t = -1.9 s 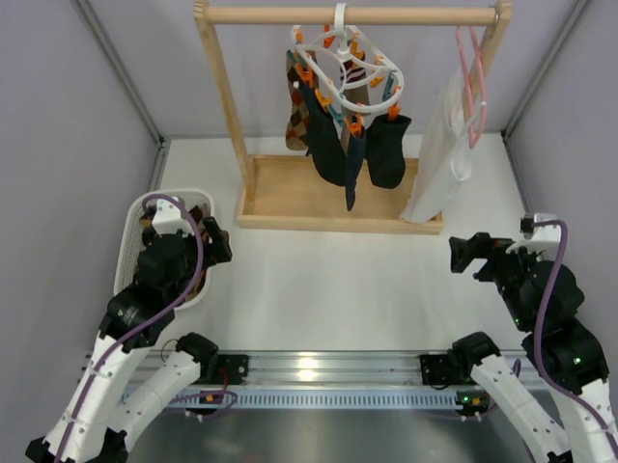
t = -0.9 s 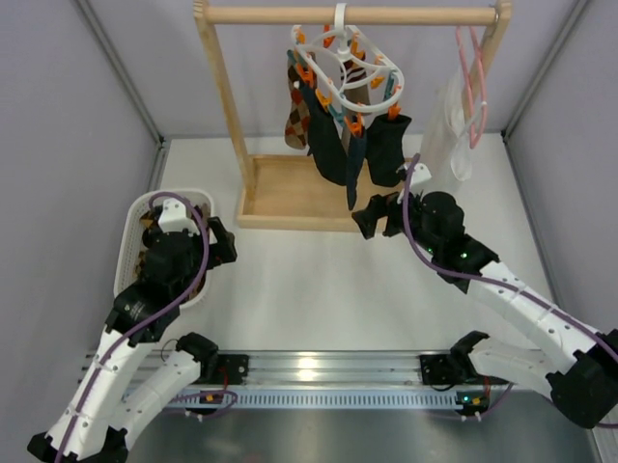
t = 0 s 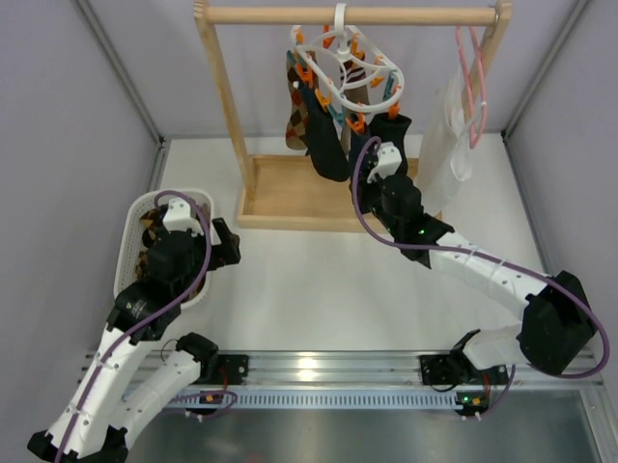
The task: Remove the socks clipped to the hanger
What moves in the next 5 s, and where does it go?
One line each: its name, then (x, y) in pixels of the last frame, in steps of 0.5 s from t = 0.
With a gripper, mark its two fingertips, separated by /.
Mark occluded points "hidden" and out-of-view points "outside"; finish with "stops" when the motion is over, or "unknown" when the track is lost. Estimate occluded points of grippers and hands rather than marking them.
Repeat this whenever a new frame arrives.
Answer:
navy patterned sock: (359, 161) (370, 165) (366, 171) (355, 178) (347, 184) (360, 233) (385, 262) (366, 261) (255, 236) (186, 231) (172, 247)
robot's left gripper: (201, 243)/(237, 237) (217, 214)/(251, 207) (268, 143)/(306, 136) (324, 129)/(370, 125) (336, 124)/(361, 123) (340, 120)/(353, 120) (294, 169)/(338, 172) (218, 236)/(255, 237) (193, 242)/(230, 241) (159, 248)/(193, 237) (155, 250)/(188, 236)
robot's right gripper: (350, 185)/(352, 184) (355, 188)/(357, 188) (347, 198)/(348, 197) (339, 209)/(340, 209) (335, 214)/(336, 214) (340, 229)/(341, 228) (376, 256)/(377, 256) (365, 261)/(366, 261) (254, 231)/(254, 230) (173, 236)/(174, 235) (168, 261)/(176, 239)

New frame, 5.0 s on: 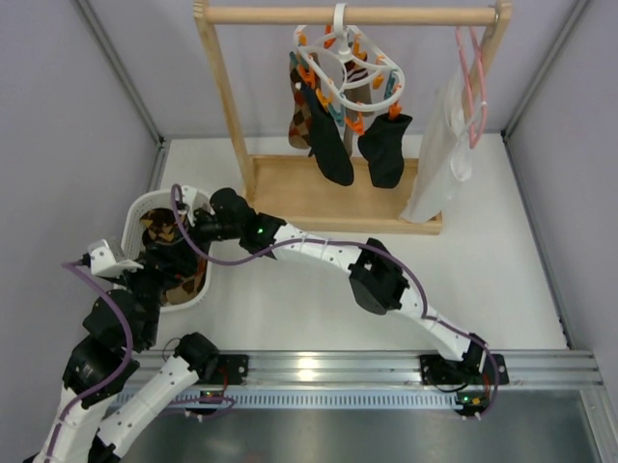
black sock: (384, 150) (384, 146) (384, 149) (384, 147) (386, 149) (387, 147) (380, 153) (362, 159) (347, 165) (349, 169) (349, 172)
black sock: (330, 146) (330, 146) (330, 146) (330, 146) (330, 146) (330, 146) (324, 145) (322, 147) (320, 150) stops
navy patterned sock: (313, 116) (313, 116) (313, 116) (313, 116) (313, 116) (313, 116) (308, 115) (318, 109) (326, 104) stops
brown argyle sock: (301, 104) (301, 104) (301, 104) (301, 104) (301, 104) (301, 104) (296, 101) (312, 93) (326, 85) (322, 84) (321, 83)
tan sock with striped cuff: (355, 100) (355, 100) (355, 100) (355, 100) (355, 100) (355, 100) (354, 98) (366, 104) (375, 110) (368, 110) (365, 110)
robot's left gripper: (155, 250)/(188, 236) (157, 250)/(190, 237) (212, 237)/(247, 231) (305, 205)/(338, 207) (359, 160)/(388, 172) (378, 151)/(382, 153) (374, 161)/(375, 161) (351, 165)/(352, 166) (345, 178)/(346, 178) (349, 183)/(350, 184) (347, 183)/(348, 183)
robot's right gripper: (168, 261)/(175, 239) (212, 259)/(226, 234) (304, 249)/(333, 228) (396, 249)/(433, 242) (423, 260)/(453, 249) (397, 266)/(427, 248) (398, 206)/(437, 191) (375, 156)/(414, 140) (350, 161)/(375, 138) (353, 137)/(369, 114) (362, 145)/(375, 122)

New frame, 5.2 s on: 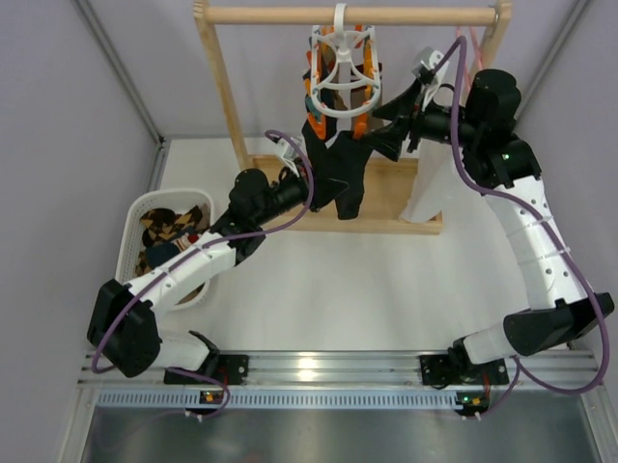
black sock: (349, 172) (349, 172) (344, 180) (321, 197) (267, 211) (206, 223) (172, 230) (179, 245) stops
robot's left gripper: (347, 183)/(347, 184) (347, 185)/(347, 185) (345, 185)/(345, 186) (333, 193)/(334, 194) (272, 202)/(274, 202) (177, 209)/(178, 208) (170, 235)/(185, 216) (192, 199)/(220, 183) (290, 195)/(317, 197) (302, 160)/(336, 158) (305, 164)/(338, 170)
robot's right gripper: (360, 138)/(372, 114) (348, 129)/(356, 112) (347, 126)/(350, 119) (350, 127)/(356, 115) (364, 178)/(382, 146) (389, 246)/(409, 211) (401, 274)/(421, 239) (399, 276)/(419, 245) (408, 274)/(430, 245) stops

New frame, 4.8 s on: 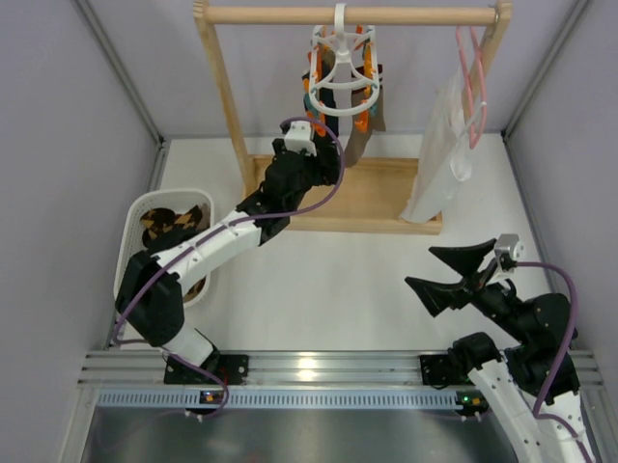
white clip hanger: (343, 70) (343, 70) (343, 70) (343, 70) (343, 70) (344, 70) (348, 69) (350, 68) (357, 65) (346, 60) (346, 60)
black sock: (322, 145) (319, 145) (323, 145) (324, 144) (321, 147) (313, 157) (341, 170) (368, 164) (382, 155) (388, 147) (383, 149)
navy patterned sock: (324, 102) (324, 102) (324, 102) (324, 102) (323, 103) (321, 103) (312, 114) (314, 119) (318, 123) (329, 136) (328, 133)
brown argyle sock: (324, 83) (324, 83) (324, 83) (324, 83) (325, 83) (322, 83) (307, 102) (309, 106) (304, 113) (295, 137) (299, 134)
tan sock with striped cuff: (366, 115) (365, 114) (366, 115) (366, 114) (367, 114) (364, 115) (360, 106) (361, 104) (357, 103) (328, 95) (330, 95)
robot's left gripper: (306, 155)/(340, 158) (295, 158)/(323, 167) (305, 142)/(325, 153) (319, 139)/(327, 145) (320, 150)/(320, 150) (316, 172)/(316, 172) (353, 195)/(353, 195) (384, 183)/(384, 183) (398, 171)/(398, 171) (402, 173)/(402, 173) (389, 183)/(389, 183)
robot's right gripper: (408, 275)/(430, 247) (406, 280)/(427, 250) (406, 289)/(424, 255) (401, 291)/(417, 255) (400, 288)/(415, 254) (407, 290)/(423, 254) (415, 285)/(433, 250) (415, 233)/(444, 217) (423, 217)/(457, 205) (431, 217)/(468, 207) (433, 182)/(463, 172)

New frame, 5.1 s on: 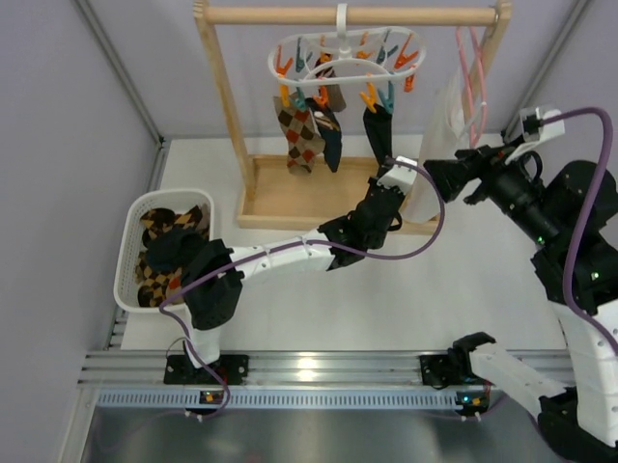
black sock: (381, 150) (380, 150) (380, 150) (380, 150) (380, 150) (380, 181) (348, 208) (289, 214) (207, 205) (186, 199) (189, 210)
robot's left gripper: (389, 182)/(389, 182) (389, 183)/(389, 183) (389, 184)/(389, 184) (390, 184)/(390, 184) (391, 184)/(391, 184) (389, 191)/(389, 191) (356, 202)/(356, 202) (292, 210)/(292, 210) (197, 194)/(197, 194) (176, 193)/(177, 192) (155, 209)/(173, 180)
robot's right gripper: (425, 160)/(454, 150) (375, 108)/(398, 99) (342, 109)/(364, 98) (354, 101)/(377, 91) (349, 101)/(369, 92) (354, 94)/(364, 89) (343, 116)/(368, 103) (373, 170)/(408, 149) (410, 229)/(442, 205) (422, 249)/(452, 221) (418, 252)/(447, 224)

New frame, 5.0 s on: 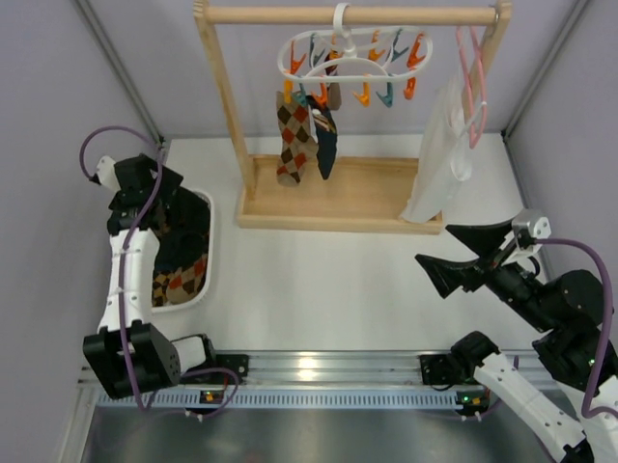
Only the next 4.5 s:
navy patterned sock: (324, 135) (325, 134) (325, 134) (325, 134) (326, 137) (330, 147) (329, 147) (328, 146) (328, 144) (327, 149)
robot's left gripper: (156, 207)/(174, 177) (256, 188)/(285, 183) (312, 170)/(348, 172) (321, 154)/(337, 153) (331, 163)/(331, 163) (335, 177)/(335, 177) stops
robot's right gripper: (418, 252)/(447, 225) (413, 256)/(441, 231) (411, 257)/(438, 234) (410, 258)/(437, 234) (411, 251)/(438, 227) (377, 163)/(403, 144) (322, 100)/(347, 86) (311, 108)/(332, 95) (308, 105)/(328, 93) (313, 94)/(320, 90)

